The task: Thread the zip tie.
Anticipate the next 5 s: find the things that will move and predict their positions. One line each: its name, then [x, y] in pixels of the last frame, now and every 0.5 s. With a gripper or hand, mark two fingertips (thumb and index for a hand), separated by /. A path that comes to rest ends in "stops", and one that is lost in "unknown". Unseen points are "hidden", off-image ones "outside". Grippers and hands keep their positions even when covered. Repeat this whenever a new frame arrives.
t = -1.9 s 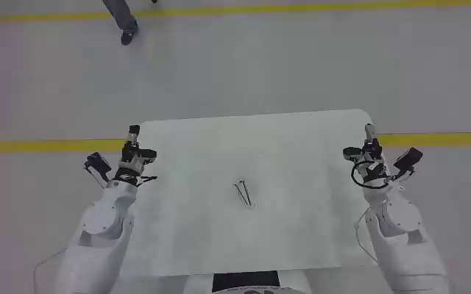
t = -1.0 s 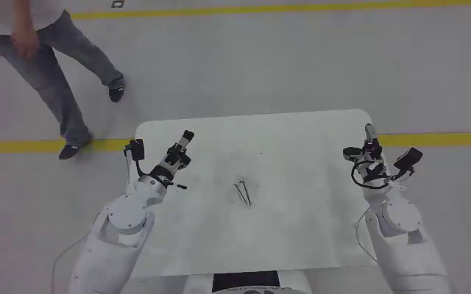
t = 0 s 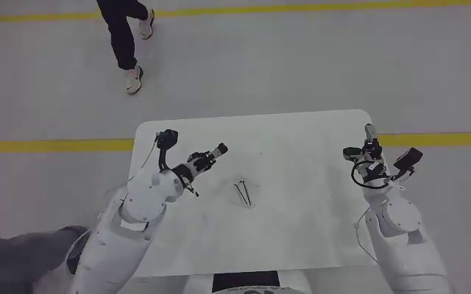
robot's left gripper: [199, 162]/[224, 148] [208, 166]/[243, 165] [213, 176]/[250, 183] [210, 178]/[249, 188] [206, 185]/[245, 198] [216, 185]/[255, 202] [217, 185]/[255, 202] [218, 187]/[256, 205] [218, 185]/[256, 203] [218, 185]/[257, 200] [222, 186]/[255, 196]

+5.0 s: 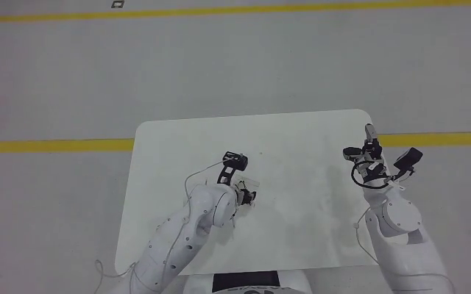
robot's left gripper: [222, 186]/[255, 196] [234, 189]/[248, 194] [236, 190]/[246, 193] [228, 188]/[238, 191] [234, 189]/[243, 192] [228, 188]/[236, 191] [233, 189]/[240, 191] [234, 190]/[240, 191] [236, 190]/[239, 191] stops

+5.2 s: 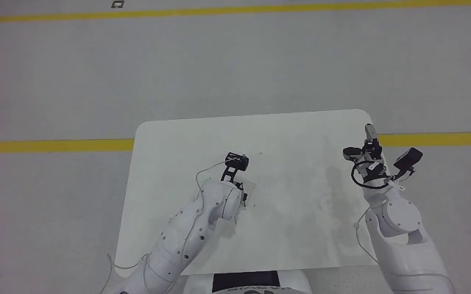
black zip tie: hidden [236, 196] [231, 197] [225, 198] [221, 194] [216, 188] [213, 184] stops
robot's left gripper: [236, 191]/[237, 191] [232, 191]/[232, 191] [233, 192]/[233, 192] [227, 194]/[227, 194] [223, 191]/[223, 191] [217, 182]/[217, 182] stops
robot's right gripper: [371, 123]/[349, 149] [371, 123]/[349, 149] [371, 123]/[349, 149] [371, 123]/[349, 149] [371, 123]/[349, 149] [371, 123]/[349, 149] [328, 120]/[323, 144] [270, 137]/[284, 158] [266, 143]/[279, 164] [241, 174]/[257, 197] [242, 169]/[254, 195]

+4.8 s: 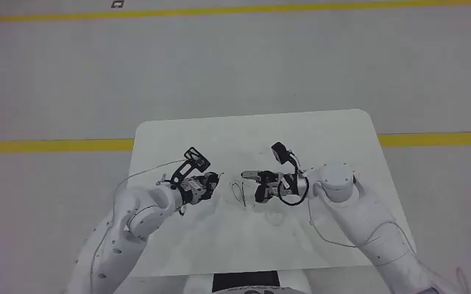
black zip tie: [213, 184] [216, 185] [218, 186] [221, 187] [221, 187] [221, 187] [221, 187] [222, 186] [229, 179] [237, 171] [239, 168]
robot's left gripper: [216, 180]/[216, 180] [218, 183]/[218, 183] [221, 183]/[221, 183] [223, 184]/[223, 184] [223, 184]/[223, 184] [223, 184]/[223, 184] [223, 184]/[223, 184] [223, 184]/[223, 184] [223, 183]/[224, 184] [208, 169]/[233, 203] [212, 171]/[239, 201]
robot's right gripper: [241, 174]/[256, 197] [237, 163]/[248, 193] [234, 164]/[245, 195] [232, 162]/[241, 195] [229, 166]/[236, 191] [231, 179]/[232, 179] [230, 177]/[232, 183] [230, 180]/[231, 182] [231, 179]/[231, 179] [240, 170]/[240, 171] [245, 166]/[245, 166]

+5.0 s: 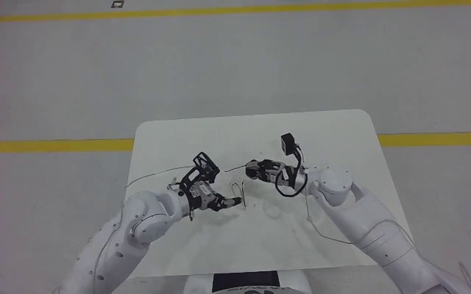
black zip tie: [239, 168] [245, 162] [247, 159] [244, 160] [239, 169] [233, 179] [228, 182] [223, 182] [222, 183] stops
robot's left gripper: [212, 171]/[239, 201] [209, 171]/[234, 196] [212, 175]/[222, 177] [216, 181]/[216, 175] [215, 181]/[210, 171] [216, 192]/[197, 178] [222, 191]/[205, 176] [223, 196]/[208, 179] stops
robot's right gripper: [245, 166]/[245, 166] [249, 161]/[249, 161] [254, 159]/[254, 159] [255, 161]/[255, 161] [252, 164]/[252, 164] [242, 176]/[242, 177] [234, 183]/[234, 183] [229, 180]/[229, 180] [226, 184]/[226, 184] stops

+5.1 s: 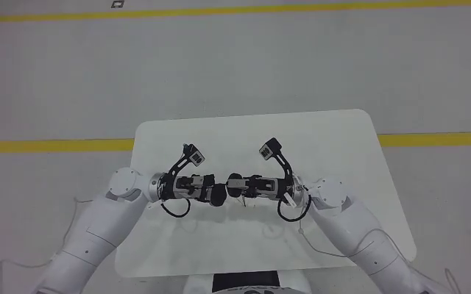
robot's left gripper: [225, 197]/[211, 180] [227, 194]/[221, 185] [227, 193]/[223, 186] [227, 192]/[226, 189] [228, 190]/[227, 190] [224, 187]/[223, 187] [226, 188]/[226, 188] [220, 189]/[220, 189] stops
robot's right gripper: [226, 185]/[226, 185] [227, 186]/[227, 186] [230, 188]/[230, 188] [229, 190]/[229, 190] [229, 190]/[229, 190] [233, 184]/[232, 190] [241, 180]/[237, 191] [242, 179]/[235, 193] [230, 187]/[229, 190] [226, 188]/[225, 190] [224, 189]/[224, 190]

